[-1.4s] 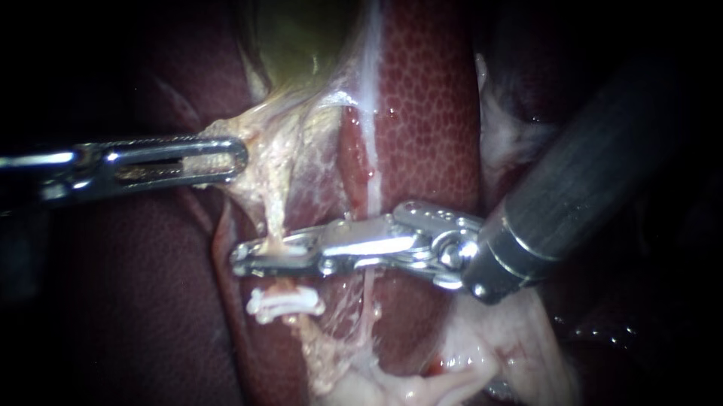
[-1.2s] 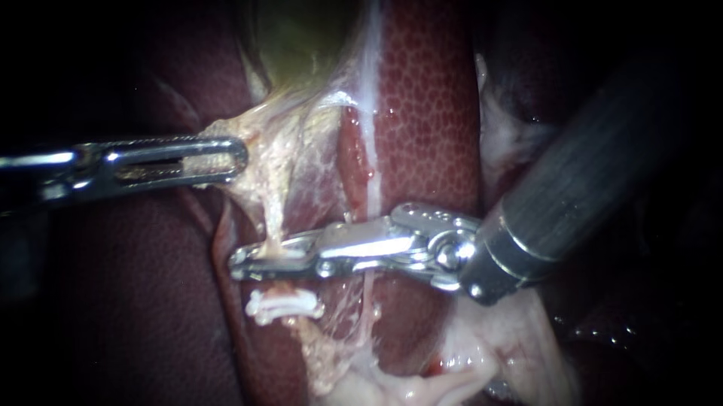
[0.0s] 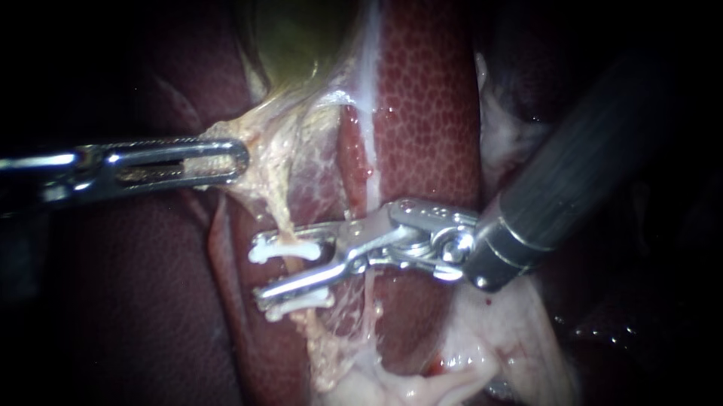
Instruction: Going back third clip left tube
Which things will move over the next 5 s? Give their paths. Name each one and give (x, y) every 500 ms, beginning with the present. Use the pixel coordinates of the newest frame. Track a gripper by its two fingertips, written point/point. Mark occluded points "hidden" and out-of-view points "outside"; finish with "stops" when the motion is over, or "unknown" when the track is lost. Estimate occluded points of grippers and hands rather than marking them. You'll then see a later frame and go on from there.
white surgical clip: (284, 249) (287, 255) (286, 261) (281, 265) (281, 262) (290, 248) (307, 254) (296, 262) (285, 258) stops
pair of white surgical clips: (296, 301) (294, 305) (290, 310) (286, 311) (289, 306) (299, 298) (315, 300) (306, 306) (297, 306) stops
yellowish cystic duct: (290, 253) (290, 255) (286, 258) (283, 260) (285, 259) (298, 251) (316, 254) (305, 258) (289, 257) stops
right gripper: (258, 239)/(256, 297) (289, 227)/(289, 285) (297, 228)/(297, 286) (267, 248)/(265, 308) (247, 254)/(248, 317) (280, 224)/(283, 283) (322, 204)/(329, 264) (306, 218)/(311, 281) (293, 237)/(295, 306) (346, 222)/(359, 289) (412, 194)/(428, 267)

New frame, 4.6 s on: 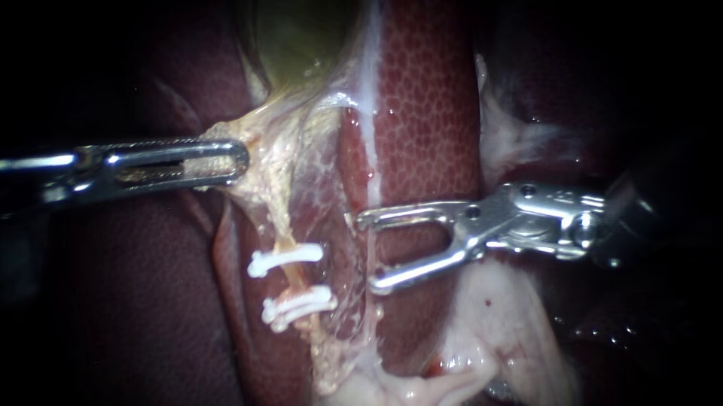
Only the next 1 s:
white surgical clip: (285, 258) (285, 258) (299, 257)
left gripper: (249, 159)/(243, 152) (249, 159)/(243, 152) (264, 160)/(259, 153)
right gripper: (357, 219)/(372, 285) (426, 187)/(442, 263) (426, 191)/(442, 267)

